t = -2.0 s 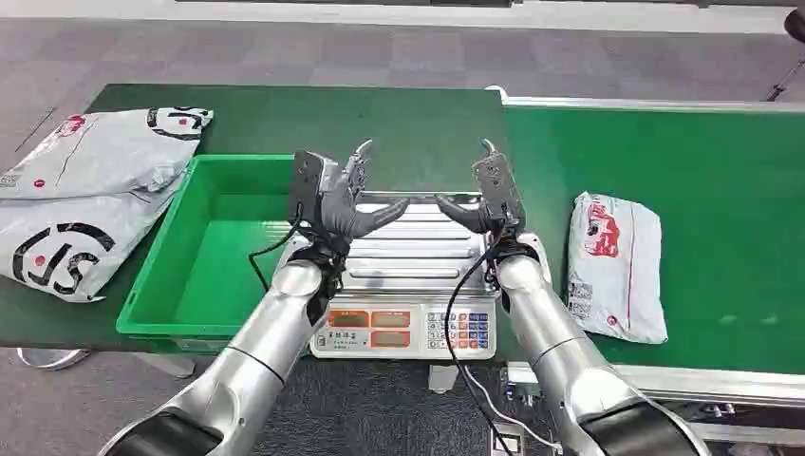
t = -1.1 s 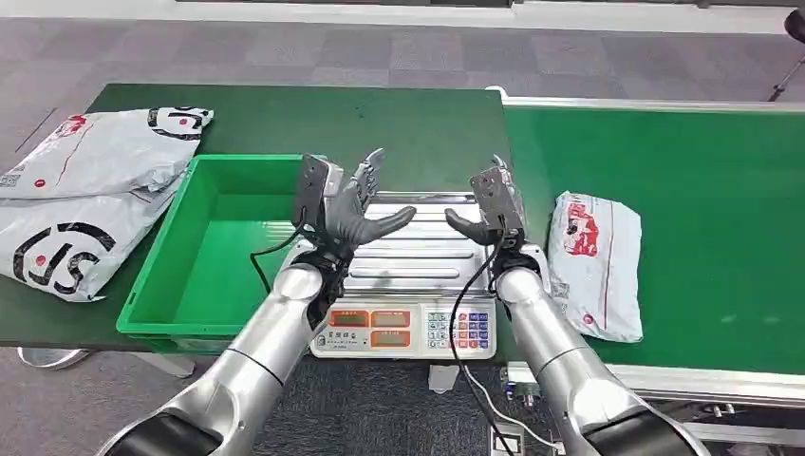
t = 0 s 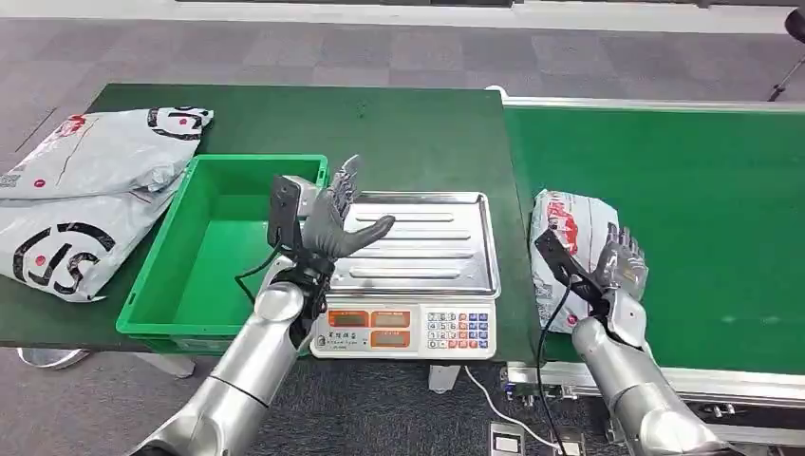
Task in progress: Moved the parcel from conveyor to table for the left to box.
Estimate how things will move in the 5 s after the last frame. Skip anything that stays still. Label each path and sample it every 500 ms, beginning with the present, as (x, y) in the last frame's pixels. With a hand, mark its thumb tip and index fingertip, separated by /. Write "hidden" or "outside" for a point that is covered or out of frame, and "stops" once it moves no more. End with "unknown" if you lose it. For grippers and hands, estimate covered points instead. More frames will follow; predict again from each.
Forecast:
wrinkled white parcel with dark red logo: hidden hidden hidden (803, 218) (799, 232) (796, 242) (793, 253) (790, 263) (788, 271) stops
right robot hand: (569, 276)/(611, 224) (566, 296)/(604, 253) (561, 315)/(576, 268) (572, 300)/(580, 260) (579, 282)/(596, 246) (577, 286)/(603, 244) (573, 293)/(610, 244) (563, 310)/(609, 255) (552, 325)/(580, 277) (557, 321)/(583, 276) (561, 316)/(586, 276)

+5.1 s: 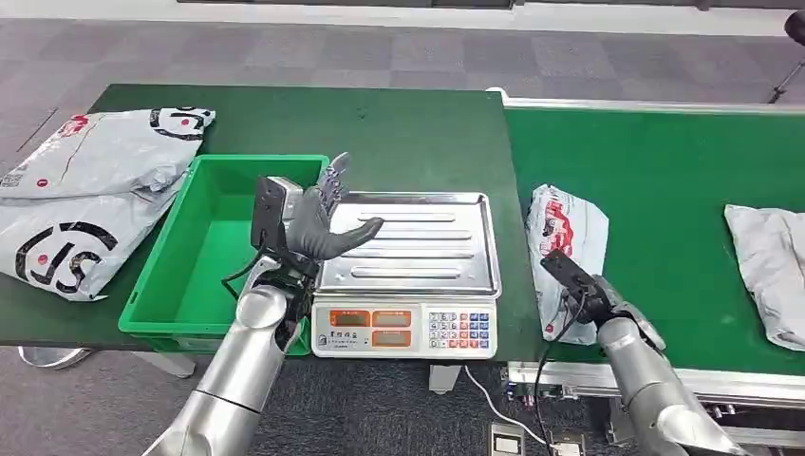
white parcel with bright red logo: (567, 262) (568, 264) (569, 265) (569, 265) (567, 263) (564, 260) (568, 259) (584, 243) (600, 203) (558, 202) (477, 227)
wrinkled white parcel with dark red logo: (785, 277) (775, 277) (765, 277) (756, 277) (747, 277) (739, 277) (729, 277) (719, 277) (709, 277) (697, 277) (685, 276)
left robot hand: (382, 220)/(348, 152) (382, 220)/(348, 152) (383, 220)/(348, 151) (383, 219)/(347, 150) (382, 218)/(345, 150) (381, 218)/(344, 150) (375, 219)/(339, 150) (366, 219)/(331, 151) stops
right robot hand: (562, 315)/(586, 276) (568, 290)/(594, 249) (575, 267)/(608, 221) (570, 290)/(610, 240) (553, 324)/(583, 280) (549, 330)/(572, 289) (556, 325)/(577, 287) (569, 298)/(592, 262) (589, 244)/(616, 206) (552, 239)/(574, 199) (477, 268)/(490, 225)

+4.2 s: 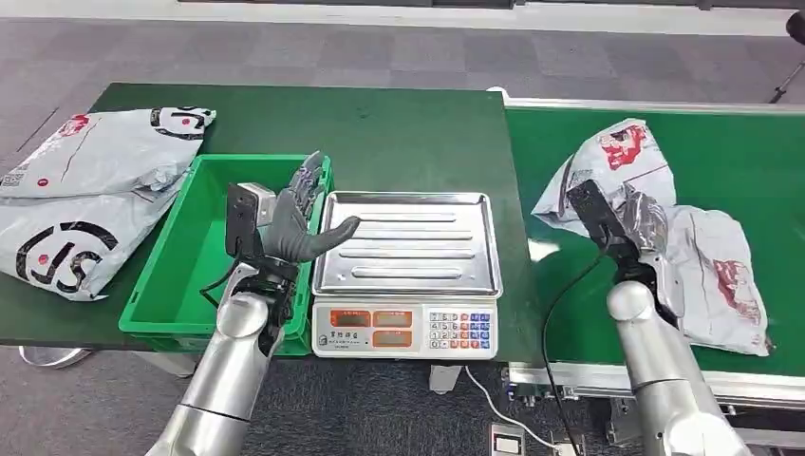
white parcel with bright red logo: (606, 186) (525, 212) (445, 238) (380, 257) (382, 253) (387, 246) (399, 243) (405, 245) (409, 245) (407, 241) (408, 227)
wrinkled white parcel with dark red logo: (704, 277) (692, 277) (680, 276) (668, 276) (657, 275) (646, 274) (634, 273) (623, 273) (611, 272) (599, 271) (590, 270)
large white parcel with red logo: hidden hidden hidden (798, 226) (794, 236) (792, 244) (790, 253) (788, 261) (787, 269) (784, 278) (777, 280)
left robot hand: (358, 219)/(321, 152) (361, 216)/(323, 150) (364, 213)/(326, 147) (366, 210)/(327, 144) (363, 209)/(323, 141) (363, 205)/(323, 138) (369, 203)/(330, 134) (386, 216)/(353, 142) (405, 241)/(387, 166) (426, 296)/(453, 231) (428, 279)/(454, 219)
right robot hand: (597, 222)/(625, 184) (522, 250)/(541, 210) (447, 279)/(456, 235) (392, 297)/(395, 247) (410, 276)/(422, 207) (414, 268)/(432, 185) (432, 238)/(455, 152) (464, 218)/(507, 142) (493, 198)/(551, 133) (503, 184)/(554, 124) (500, 185)/(550, 129)

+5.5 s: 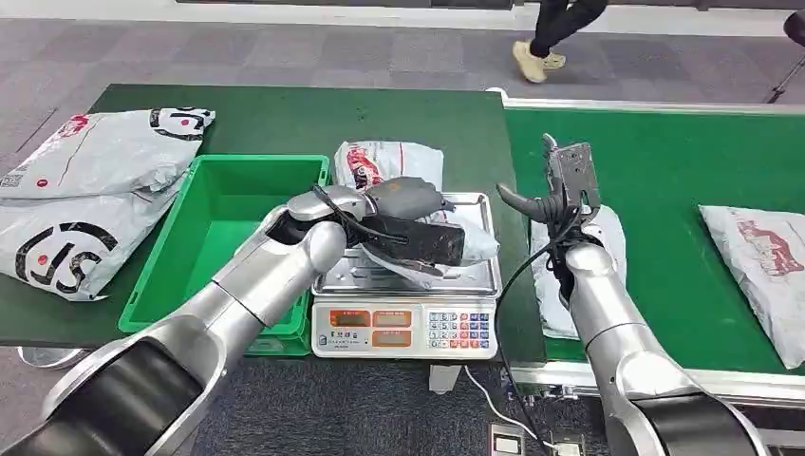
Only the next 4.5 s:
white parcel with bright red logo: (409, 212) (340, 134) (256, 151) (185, 203) (192, 209) (202, 211) stops
wrinkled white parcel with dark red logo: (580, 270) (574, 269) (572, 268) (571, 267) (571, 267) (571, 267) (569, 267) stops
large white parcel with red logo: (770, 282) (760, 282) (752, 282) (744, 282) (735, 282) (725, 281) (718, 280) (710, 280) (700, 279) (688, 277)
left robot hand: (430, 261)/(454, 207) (387, 181)/(398, 138) (321, 188)/(319, 144) (262, 225)/(247, 176) (273, 209)/(252, 152) (300, 182)/(280, 129) (311, 175)/(315, 132) (357, 188)/(342, 131) (378, 194)/(356, 131) (384, 196)/(364, 130)
right robot hand: (497, 186)/(546, 134) (512, 199)/(560, 148) (516, 203)/(564, 152) (515, 202)/(562, 150) (514, 201)/(563, 151) (524, 209)/(573, 168) (539, 237)/(585, 191) (564, 290)/(599, 244) (571, 314)/(599, 270) (565, 319)/(589, 276)

